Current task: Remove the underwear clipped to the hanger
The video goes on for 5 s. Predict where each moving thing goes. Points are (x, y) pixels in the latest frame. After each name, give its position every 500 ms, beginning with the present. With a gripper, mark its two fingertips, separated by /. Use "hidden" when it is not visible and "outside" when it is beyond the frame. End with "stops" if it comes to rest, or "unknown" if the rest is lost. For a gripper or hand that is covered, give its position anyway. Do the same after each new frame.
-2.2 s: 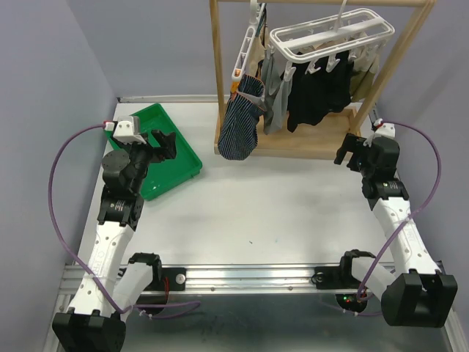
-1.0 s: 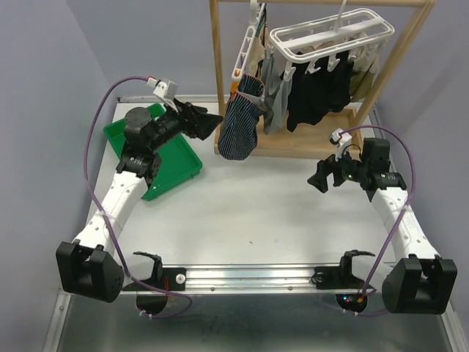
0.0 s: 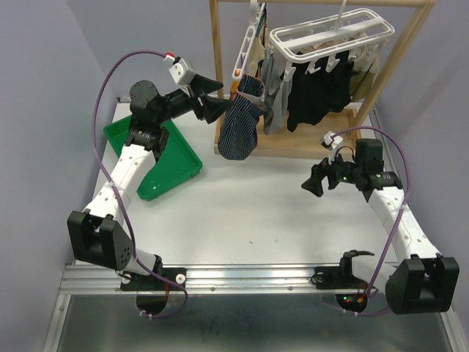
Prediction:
robot's left gripper: (223, 84)/(234, 101) (230, 82)/(237, 98) (217, 91)/(228, 107) (179, 112)/(201, 128) (171, 127)/(194, 140) (167, 130)/(191, 143) stops
robot's right gripper: (300, 185)/(315, 170) (300, 186)/(314, 170) (296, 183)/(306, 166) (266, 136)/(270, 113) (242, 121)/(250, 92) (232, 100)/(245, 77) (229, 98)/(240, 80) (226, 92)/(234, 79) (225, 80)/(233, 69) (225, 80)/(232, 71) (222, 73)/(226, 69)

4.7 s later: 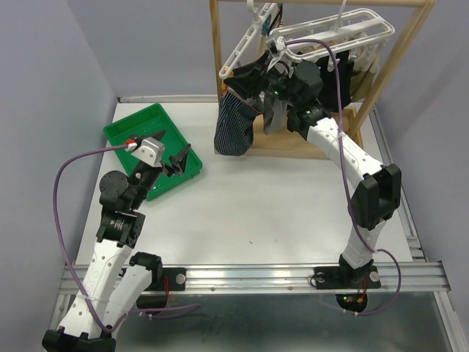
navy striped underwear: (237, 120) (243, 120) (247, 120) (245, 120) (246, 121) (246, 121) (246, 121) (246, 121) (245, 129) (244, 138) (245, 152)
robot's right gripper: (224, 78)/(230, 71) (222, 73)/(226, 69) (219, 80)/(229, 69) (233, 86)/(249, 65) (243, 93)/(257, 71) (238, 87)/(250, 67) (236, 77)/(247, 59) (232, 77)/(242, 59) (231, 68)/(240, 53) (234, 61)/(235, 59) (229, 80)/(239, 61)

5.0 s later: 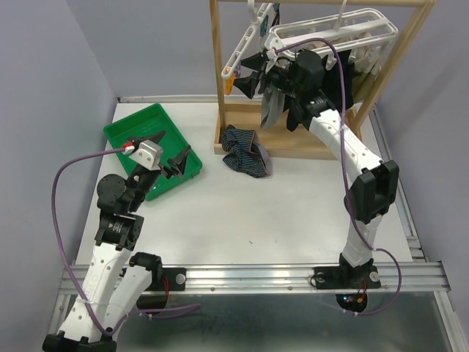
navy striped underwear: (245, 152) (245, 152) (245, 152) (245, 152) (245, 152) (245, 152) (245, 152) (245, 151) (244, 151) (239, 150) (203, 153)
robot's left gripper: (165, 131)/(189, 145) (167, 133)/(194, 148) (181, 136)/(204, 151) (190, 140)/(210, 154) (204, 145)/(224, 157) (224, 162)/(246, 168) (238, 158)/(261, 154) (245, 169)/(263, 166) (249, 163)/(249, 163) (237, 154)/(237, 154) (196, 135)/(196, 135)
robot's right gripper: (229, 80)/(239, 61) (242, 109)/(252, 80) (276, 166)/(284, 137) (296, 203)/(305, 179) (293, 212)/(302, 189) (296, 207)/(307, 183) (297, 204)/(310, 182) stops

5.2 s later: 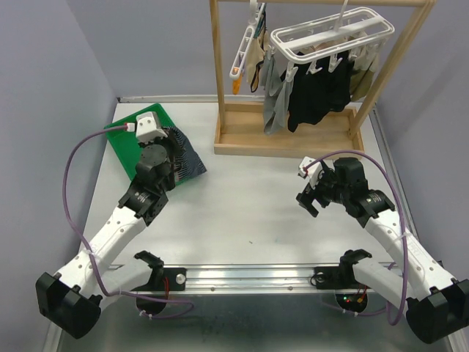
navy striped underwear: (181, 155) (157, 131) (160, 137) (162, 154) (163, 158) stops
robot's left gripper: (170, 129)/(170, 129) (134, 106)/(134, 106) (139, 113)/(139, 113) (131, 123)/(150, 116) (143, 130)/(165, 128) (167, 130)/(187, 136) (190, 115)/(207, 126) (195, 110)/(211, 121) (192, 123)/(209, 126) (174, 130)/(196, 135) (172, 136)/(195, 142)
robot's right gripper: (298, 203)/(311, 181) (298, 203)/(311, 181) (298, 203)/(311, 180) (298, 203)/(311, 180) (296, 204)/(309, 182) (293, 207)/(304, 185) (293, 208)/(304, 185) (293, 208)/(303, 185) (294, 212)/(300, 189) (288, 184)/(285, 159) (261, 167)/(259, 142)

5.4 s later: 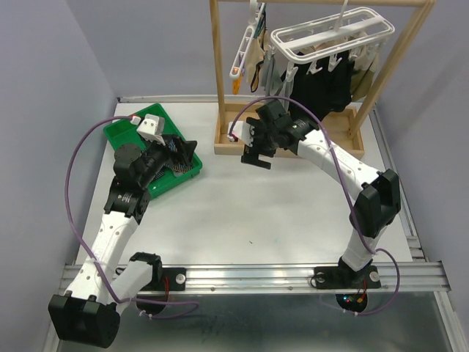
robot's left gripper: (174, 135)/(196, 141) (183, 128)/(203, 139) (187, 119)/(206, 133) (190, 112)/(208, 126) (204, 77)/(216, 84) (225, 66)/(237, 73) (204, 65)/(225, 73) (216, 85)/(235, 98) (244, 96)/(263, 114) (208, 43)/(237, 49) (221, 52)/(242, 56)
robot's right gripper: (254, 164)/(258, 139) (257, 159)/(266, 136) (261, 147)/(274, 127) (268, 154)/(281, 135) (267, 162)/(280, 143) (268, 163)/(281, 144) (272, 170)/(282, 147) (287, 171)/(300, 149) (300, 179)/(316, 162) (294, 181)/(308, 164) (289, 183)/(300, 165)

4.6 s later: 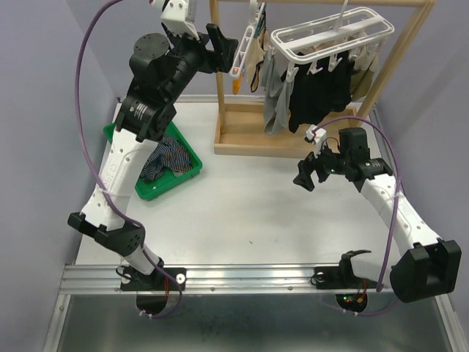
robot's left gripper: (209, 36)/(237, 41) (223, 52)/(242, 56) (190, 64)/(210, 67) (181, 80)/(202, 82) (176, 91)/(196, 93) (183, 91)/(203, 92) (205, 83)/(224, 87) (216, 71)/(235, 75) (197, 83)/(216, 85) (196, 71)/(218, 82) (206, 66)/(223, 80)
robot's right gripper: (293, 181)/(306, 164) (288, 182)/(297, 164) (264, 149)/(269, 121) (239, 91)/(251, 59) (214, 76)/(222, 63) (236, 66)/(242, 58) (266, 61)/(273, 54) (264, 75)/(275, 63) (258, 114)/(268, 91) (276, 174)/(279, 145) (282, 188)/(283, 159)

